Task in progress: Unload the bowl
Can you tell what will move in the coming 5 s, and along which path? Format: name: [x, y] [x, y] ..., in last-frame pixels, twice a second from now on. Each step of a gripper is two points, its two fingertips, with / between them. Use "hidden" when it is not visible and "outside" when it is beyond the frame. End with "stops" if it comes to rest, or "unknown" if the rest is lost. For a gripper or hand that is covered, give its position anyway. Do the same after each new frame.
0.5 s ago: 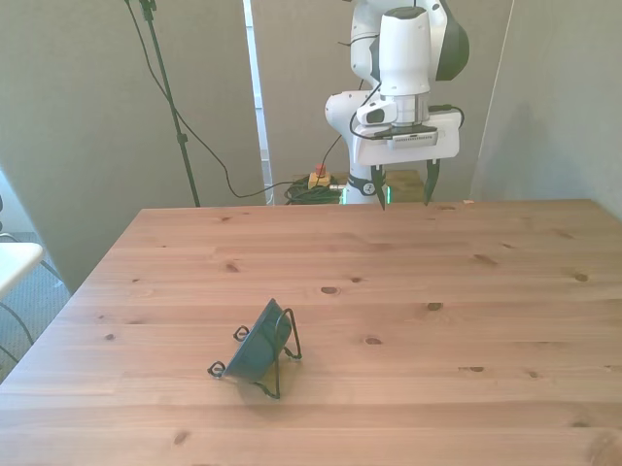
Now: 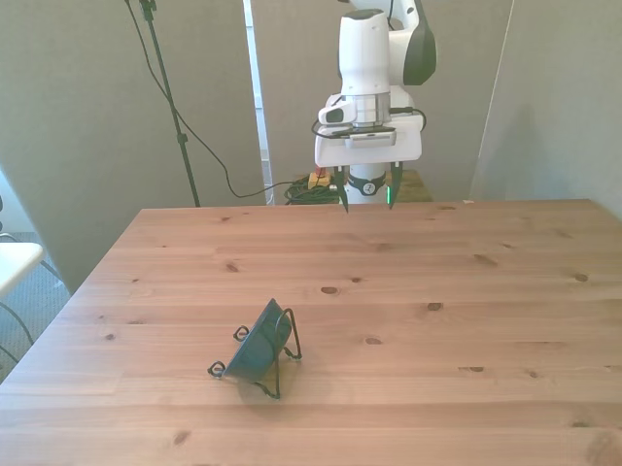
dark blue bowl: [258, 345] [258, 345] [258, 345] [258, 345] [258, 345] [258, 345] [258, 345] [255, 345] [244, 337] [224, 314] [258, 272]
gripper: [350, 208]/[390, 206] [311, 227]/[356, 224] [266, 246]/[316, 244] [220, 271]/[272, 268] [229, 293]/[283, 285] [254, 315]/[306, 300] [259, 315]/[301, 302] [269, 318]/[287, 313] [279, 314]/[280, 314] [262, 285]/[262, 285] [291, 247]/[291, 247]

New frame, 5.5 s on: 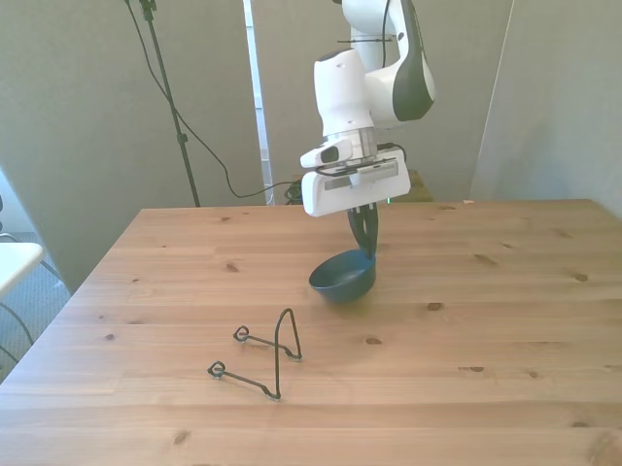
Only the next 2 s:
dark blue bowl: [343, 276] [355, 269] [365, 265] [361, 268] [361, 269]
gripper: [371, 255]/[371, 255] [390, 258]/[390, 258] [383, 263]/[390, 260] [362, 258]/[387, 253] [360, 242]/[399, 239]

